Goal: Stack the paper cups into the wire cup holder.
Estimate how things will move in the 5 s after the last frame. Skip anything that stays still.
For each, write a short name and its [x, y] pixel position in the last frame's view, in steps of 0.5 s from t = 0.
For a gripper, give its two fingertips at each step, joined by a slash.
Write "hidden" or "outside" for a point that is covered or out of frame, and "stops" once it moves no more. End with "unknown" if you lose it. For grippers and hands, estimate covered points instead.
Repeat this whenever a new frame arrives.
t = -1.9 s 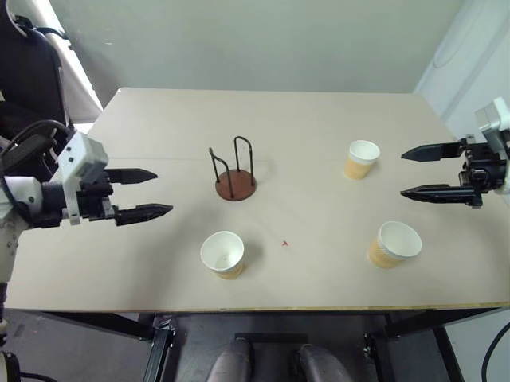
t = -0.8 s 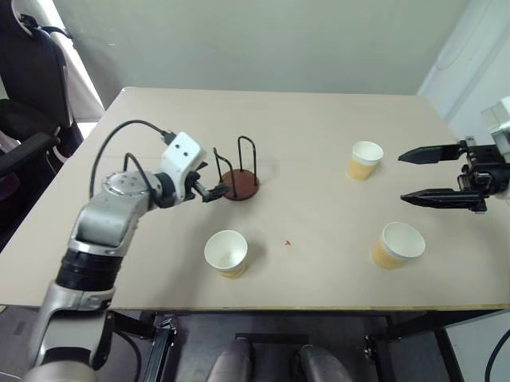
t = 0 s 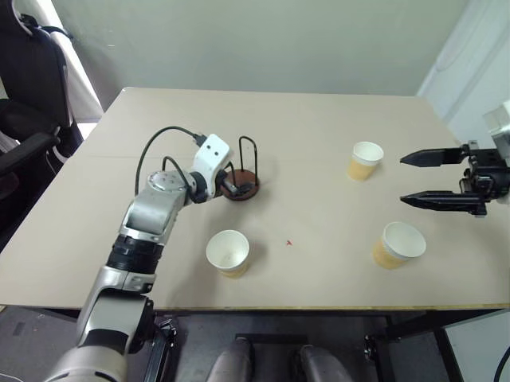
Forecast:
wire cup holder with wooden base: [237, 172] [241, 173] [267, 174] [281, 223] [291, 224] [301, 230] stops
left gripper: [230, 163]/[253, 185] [247, 174]/[249, 177] [271, 173]/[270, 178] [278, 221]/[278, 226] [291, 224]/[291, 228] [291, 214]/[296, 243] [270, 208]/[276, 245] [222, 186]/[222, 231] [207, 185]/[207, 235] [202, 189]/[204, 238] [199, 186]/[202, 235]
right gripper: [399, 161]/[399, 198] [400, 150]/[401, 191] [399, 154]/[400, 194] [400, 157]/[400, 196] [403, 159]/[401, 197] [404, 156]/[402, 195] [404, 166]/[402, 206] [407, 207]/[407, 247] [395, 232]/[395, 272] [389, 244]/[386, 267] [391, 240]/[388, 248]

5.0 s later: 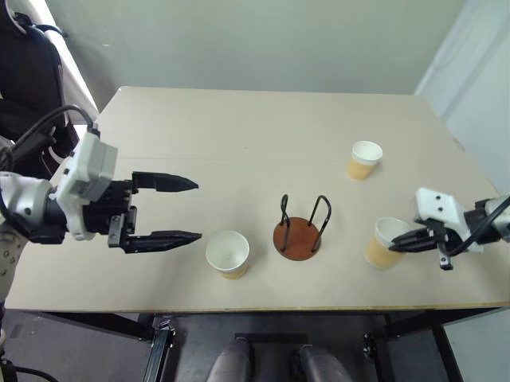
wire cup holder with wooden base: [300, 232] [295, 232] [295, 232] [295, 232] [295, 232] [293, 232] [292, 232] [291, 231] stops
yellow and white paper cup: [390, 243] [334, 142] [309, 177] [297, 214] [299, 220] [298, 220] [297, 220] [296, 220] [288, 220] [289, 223] [292, 226]
yellow and white paper cup: [364, 160] [360, 159] [360, 159] [360, 159] [360, 159] [360, 159] [356, 157] [338, 155] [305, 180] [297, 198] [296, 213]
yellow and white paper cup: [229, 255] [223, 255] [223, 255] [223, 255] [223, 255] [221, 256] [220, 256] [219, 256] [212, 257] stops
left gripper: [199, 186]/[202, 235] [197, 182]/[202, 231] [197, 189]/[203, 238] [196, 190]/[203, 240] [197, 188]/[202, 238] [196, 193]/[204, 242] [195, 195]/[203, 244] [194, 193]/[203, 243] [197, 194]/[205, 242] [200, 209]/[203, 258] [202, 227]/[200, 278]
right gripper: [391, 240]/[388, 248] [364, 135]/[355, 147] [328, 173]/[322, 184] [314, 181]/[317, 202] [351, 129]/[340, 159] [356, 144]/[344, 170] [353, 156]/[346, 169] [343, 155]/[338, 163] [321, 180]/[317, 191] [329, 171]/[336, 199] [344, 153]/[366, 201]

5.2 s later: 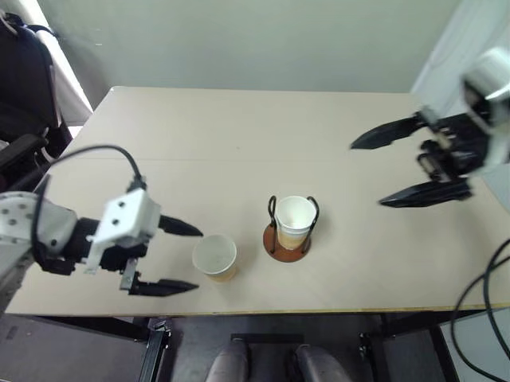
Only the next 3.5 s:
yellow and white paper cup: [215, 257] [211, 259] [216, 251] [262, 182] [296, 160] [301, 193] [304, 215] [304, 215]
left gripper: [203, 235]/[199, 286] [216, 262]/[211, 291] [215, 261]/[215, 268] [256, 184]/[258, 192] [289, 161]/[291, 170] [299, 188]/[295, 201] [285, 175]/[272, 213] [176, 188]/[177, 228]
right gripper: [350, 146]/[378, 202] [364, 161]/[391, 215] [370, 161]/[392, 217] [384, 150]/[402, 206] [394, 147]/[408, 204] [396, 152]/[406, 210] [400, 163]/[407, 216] [425, 205]/[429, 245]

